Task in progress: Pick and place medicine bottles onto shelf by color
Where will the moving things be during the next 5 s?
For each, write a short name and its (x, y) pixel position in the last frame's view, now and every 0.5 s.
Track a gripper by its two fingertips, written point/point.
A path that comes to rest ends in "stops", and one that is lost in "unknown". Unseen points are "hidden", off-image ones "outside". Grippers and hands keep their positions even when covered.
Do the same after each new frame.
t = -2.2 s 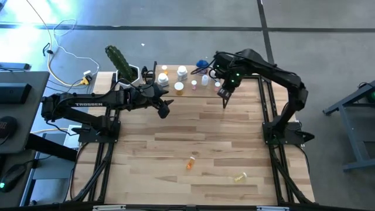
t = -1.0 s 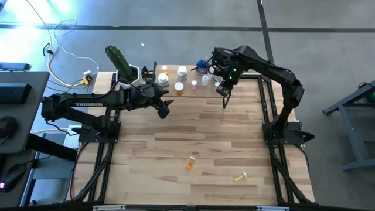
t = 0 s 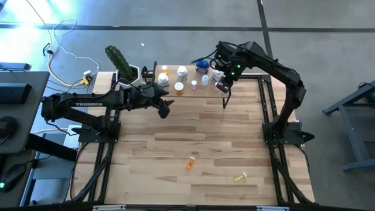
robot's left gripper: (169, 93)/(174, 101) (170, 109)/(174, 117) (170, 126)/(173, 134) (164, 134)/(167, 142) (163, 136)/(167, 144) (176, 141)/(179, 149) (185, 148)/(190, 157) (186, 153)/(191, 161) (187, 156)/(191, 165) stops
robot's right gripper: (224, 86)/(227, 82) (227, 87)/(230, 83) (230, 108)/(233, 105) (236, 138)/(240, 136) (239, 156)/(244, 155) (242, 152)/(246, 150) (242, 150)/(247, 147) stops

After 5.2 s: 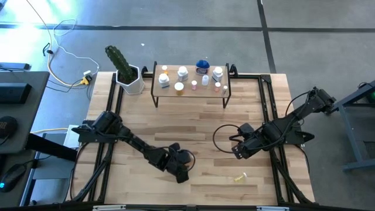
orange pill bottle: (190, 163) (189, 162) (188, 164) (198, 163) (207, 149) (210, 137) (212, 130) (212, 124) (212, 126) (212, 130) (212, 130)
robot's left gripper: (186, 158)/(188, 165) (186, 160)/(187, 163) (187, 163)/(188, 167) (197, 162)/(197, 165) (208, 149)/(208, 153) (211, 135)/(212, 139) (213, 129)/(214, 132) (213, 123)/(214, 126) (213, 126)/(214, 129) stops
robot's right gripper: (240, 148)/(245, 145) (237, 150)/(242, 147) (230, 155)/(235, 151) (221, 153)/(226, 150) (214, 142)/(219, 139) (212, 134)/(217, 131) (214, 127)/(219, 124) (214, 126)/(218, 124) (214, 125)/(218, 123) (212, 127)/(217, 125) (213, 128)/(217, 126)

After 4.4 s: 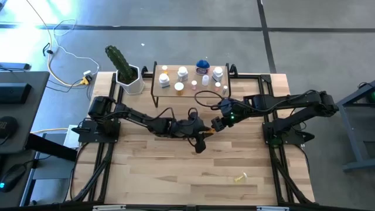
orange pill bottle: (212, 131) (212, 130) (212, 130) (212, 130) (212, 128) (210, 123) (206, 114) (209, 94) (210, 83) hidden hidden
robot's left gripper: (212, 130)/(213, 133) (212, 129)/(213, 132) (211, 128)/(213, 131) (211, 130)/(212, 136) (204, 130)/(206, 138) (194, 123)/(196, 131) (183, 112)/(185, 119) (180, 108)/(183, 116) stops
robot's right gripper: (212, 127)/(216, 124) (213, 128)/(217, 126) (214, 127)/(216, 126) (214, 127)/(216, 126) (214, 124)/(217, 123) (212, 121)/(214, 119) (209, 111)/(211, 109) (212, 93)/(214, 91) (212, 82)/(214, 79) (210, 87)/(211, 83) (208, 90)/(208, 86)

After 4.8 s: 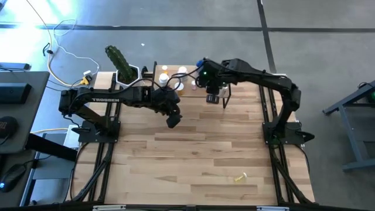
robot's left gripper: (178, 109)/(181, 116) (178, 109)/(181, 116) (178, 109)/(181, 116) (178, 109)/(181, 116) (178, 109)/(181, 116) (178, 109)/(181, 116) (173, 103)/(176, 111) (160, 100)/(162, 109) stops
robot's right gripper: (208, 90)/(208, 86) (207, 89)/(207, 85) (208, 91)/(208, 87) (207, 91)/(207, 83) (207, 91)/(208, 83) (208, 90)/(210, 82) (209, 94)/(212, 87) (207, 112)/(212, 106) (215, 126)/(222, 122) (218, 146)/(226, 142) (225, 163)/(233, 158)

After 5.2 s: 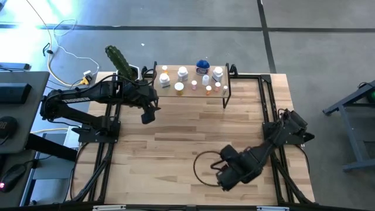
yellow pill bottle: hidden hidden hidden hidden hidden hidden hidden hidden (172, 131) (167, 116) (161, 100)
robot's left gripper: (158, 99)/(160, 108) (158, 100)/(161, 108) (158, 100)/(161, 108) (158, 100)/(161, 108) (160, 102)/(163, 110) (160, 103)/(163, 111) (154, 99)/(156, 109) (149, 96)/(150, 106) (144, 98)/(143, 108) (145, 100)/(144, 110) (148, 96)/(148, 105)
robot's right gripper: (228, 168)/(235, 163) (237, 179)/(239, 170) (243, 183)/(241, 174) (242, 185)/(238, 177) (240, 181)/(238, 176) (233, 183)/(233, 180) (209, 180)/(210, 177) (183, 158)/(184, 155) (171, 137)/(172, 134) (163, 119)/(164, 116) (156, 103)/(157, 100)

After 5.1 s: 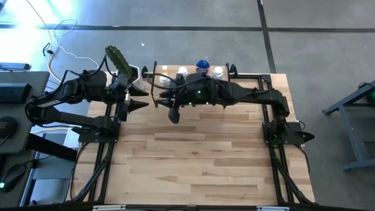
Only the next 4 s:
yellow pill bottle: (159, 97) (157, 89) (157, 87) (157, 86) (155, 89) (153, 93) (152, 97) (153, 100) (158, 102)
robot's left gripper: (149, 95)/(149, 104) (158, 90)/(158, 99) (162, 88)/(162, 97) (162, 90)/(162, 95) (162, 90)/(162, 94) (161, 93)/(161, 97) (155, 98)/(156, 102) (156, 99)/(156, 103) (165, 98)/(165, 101)
robot's right gripper: (156, 101)/(157, 98) (154, 92)/(155, 89) (154, 89)/(155, 86) (154, 89)/(155, 86) (154, 90)/(155, 87) (155, 95)/(158, 88) (165, 96)/(170, 90) (170, 103)/(176, 101) (171, 105)/(178, 106)

